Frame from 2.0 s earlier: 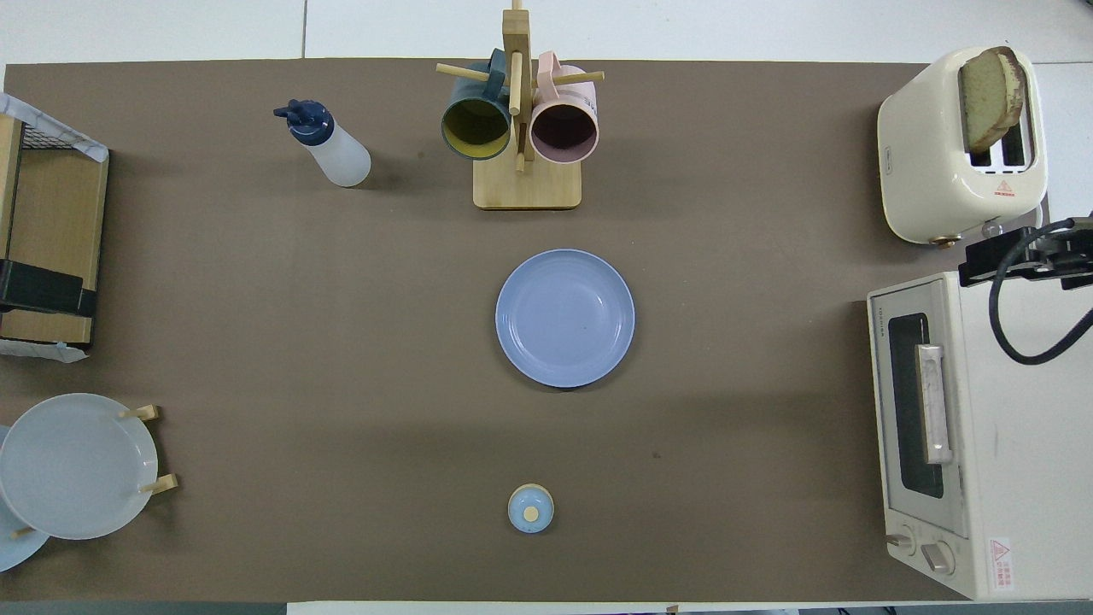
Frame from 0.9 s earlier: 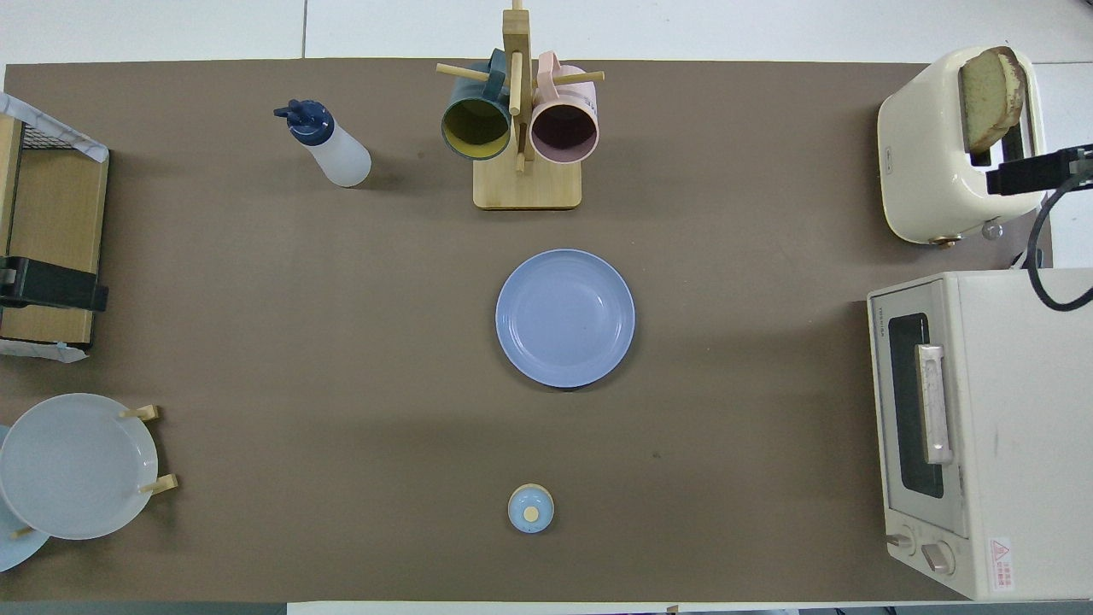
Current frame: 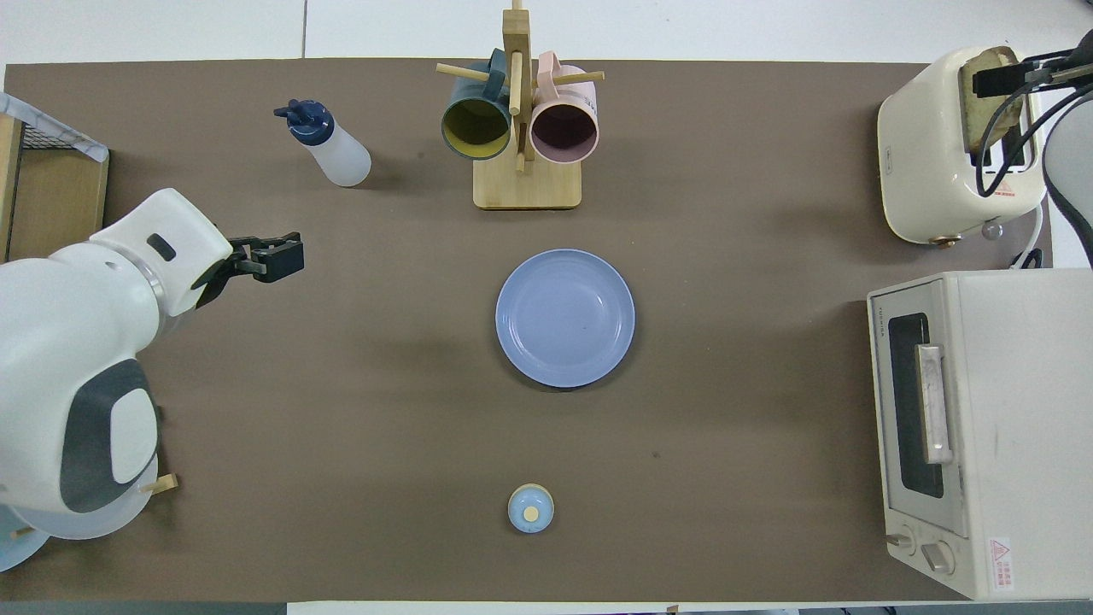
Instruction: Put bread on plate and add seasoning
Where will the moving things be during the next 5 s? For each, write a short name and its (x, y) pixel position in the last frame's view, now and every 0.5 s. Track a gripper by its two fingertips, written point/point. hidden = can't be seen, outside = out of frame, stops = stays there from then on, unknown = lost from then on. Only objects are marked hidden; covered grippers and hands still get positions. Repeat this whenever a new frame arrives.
slice of bread: (990, 99) (990, 99) (965, 111) (908, 141) (801, 195) (631, 280) (563, 301) (553, 306) (558, 323) (576, 319) (582, 319)
squeeze bottle with blue cap: (328, 145) (328, 145) (328, 145) (328, 145) (323, 140) (318, 134) (305, 127) (277, 109) (266, 125) (289, 169) (358, 239)
robot's left gripper: (290, 237)/(213, 229) (354, 219)/(290, 212) (355, 192)/(296, 193) (361, 152)/(300, 152) (353, 134)/(292, 136) (354, 130)/(299, 133) (338, 127)/(301, 130) (308, 107)/(273, 106) (296, 141)/(260, 127) (317, 200)/(286, 176) (365, 274)/(344, 240)
robot's right gripper: (1064, 64)/(980, 81) (1039, 74)/(976, 87) (996, 82)/(988, 85) (1018, 71)/(1011, 75) (816, 153)/(809, 155) (634, 264)/(628, 265) (560, 272)/(554, 272) (560, 284)/(555, 285) (564, 310)/(559, 310) (602, 307)/(591, 307) (628, 306)/(581, 305)

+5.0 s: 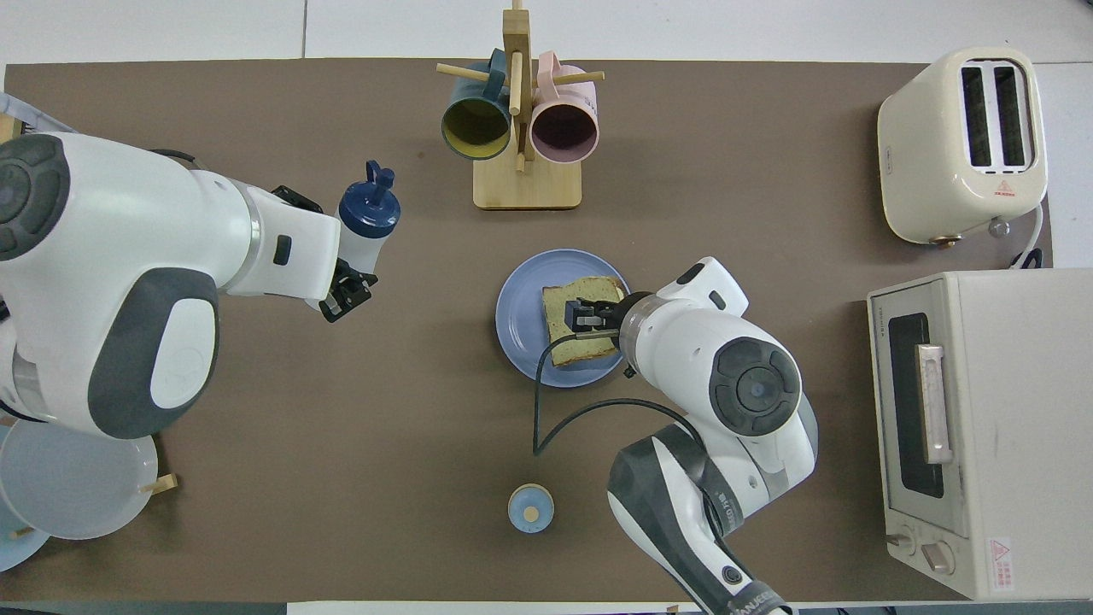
squeeze bottle with blue cap: (359, 239) (369, 306) (409, 346) (417, 362) (417, 364) (413, 364) stops
robot's left gripper: (365, 275)/(344, 241) (367, 339)/(358, 301) (401, 379)/(398, 338) (401, 391)/(400, 350) (402, 393)/(402, 352) (400, 393)/(400, 351) stops
robot's right gripper: (628, 306)/(581, 305) (652, 277)/(584, 273) (652, 264)/(580, 259) (624, 334)/(543, 330) (562, 358)/(496, 351) (512, 346)/(469, 342) (498, 350)/(461, 348) (487, 351)/(467, 349) (477, 350)/(470, 349) (478, 329)/(477, 329) (483, 348)/(440, 337)

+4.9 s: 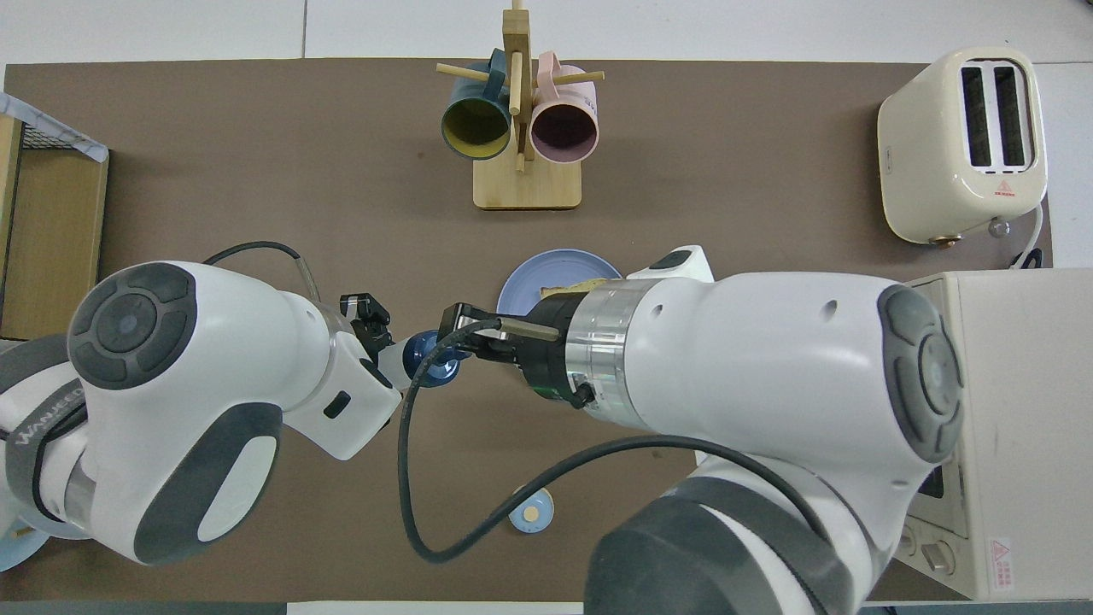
squeeze bottle with blue cap: (405, 364) (405, 362) (403, 362) (405, 361) (404, 359) (395, 350) (414, 347) (450, 351) (476, 352) (472, 342) (468, 313)
robot's left gripper: (393, 390)/(392, 349) (393, 390)/(392, 349) (392, 390)/(391, 349) (392, 388)/(391, 347) (392, 389)/(391, 348) (376, 378)/(374, 337) (368, 367)/(366, 326) (430, 371)/(430, 333) (457, 369)/(460, 333) (438, 351)/(446, 315) (433, 311)/(447, 278)
robot's right gripper: (482, 342)/(449, 333) (476, 354)/(448, 349) (469, 353)/(463, 352) (484, 333)/(479, 332) (585, 299)/(551, 285) (840, 273)/(760, 273) (991, 313)/(900, 318) (1007, 291)/(913, 295) (1022, 288)/(928, 289) (1023, 284)/(930, 285) (1057, 304)/(962, 303)

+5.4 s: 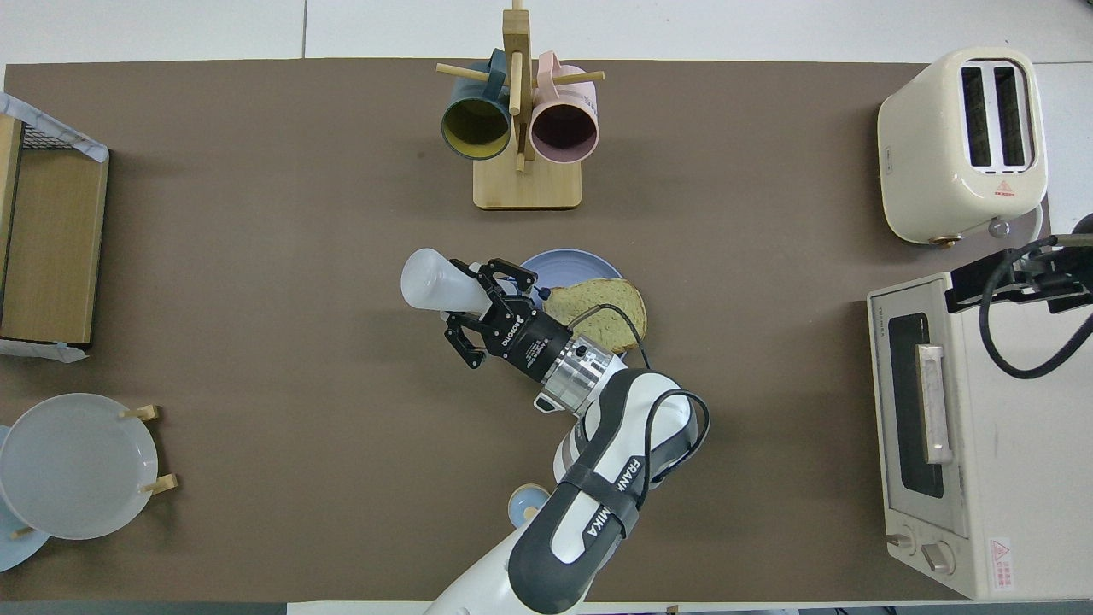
squeeze bottle with blue cap: (465, 287) (475, 287) (449, 262) (458, 264) (450, 261) (397, 228) (343, 180) (320, 158) (310, 142) (351, 163) (361, 157)
robot's left gripper: (429, 290)/(448, 260) (447, 294)/(467, 263) (404, 259)/(422, 228) (459, 286)/(479, 256) (414, 267)/(428, 235) (377, 251)/(376, 213) (318, 210)/(294, 177) (333, 185)/(302, 164) (336, 153)/(300, 141) (377, 163)/(344, 153) (387, 149)/(354, 142)

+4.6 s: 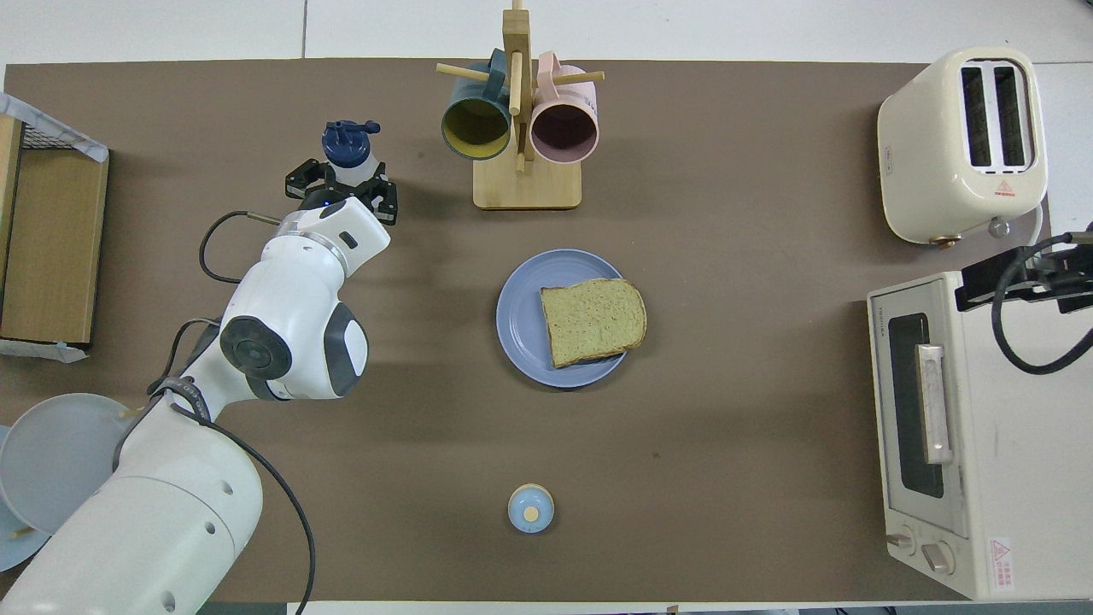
robot's left gripper: (379, 163)/(346, 153) (387, 149)/(355, 141) (389, 156)/(358, 150) (389, 158)/(347, 150) (397, 167)/(338, 155) (376, 188)/(312, 176) (420, 243)/(355, 230) (404, 240)/(337, 234) (268, 243)/(186, 232) (210, 288)/(122, 272) (159, 295)/(59, 296)

